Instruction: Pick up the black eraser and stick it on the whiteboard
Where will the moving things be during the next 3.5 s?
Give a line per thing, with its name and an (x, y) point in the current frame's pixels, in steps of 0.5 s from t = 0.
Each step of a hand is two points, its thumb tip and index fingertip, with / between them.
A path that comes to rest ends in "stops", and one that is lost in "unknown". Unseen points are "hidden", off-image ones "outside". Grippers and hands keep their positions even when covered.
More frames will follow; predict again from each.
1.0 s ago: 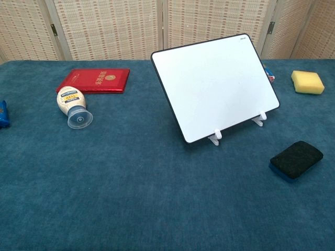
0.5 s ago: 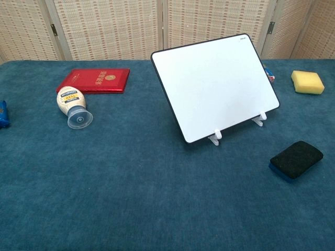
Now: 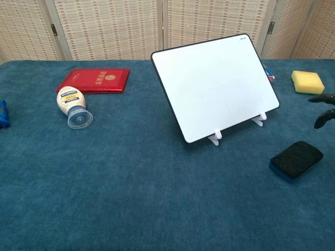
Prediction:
black eraser with blue base: (296, 161) (296, 161) (296, 161) (295, 153) (270, 108) (240, 81) (229, 79) (228, 80)
right robot hand: (334, 157)/(316, 127) (334, 166)/(298, 136) (321, 168)/(291, 142) (311, 161)/(291, 138) (281, 117)/(272, 93) (249, 91)/(243, 68) (239, 89)/(227, 51) (256, 93)/(240, 38)

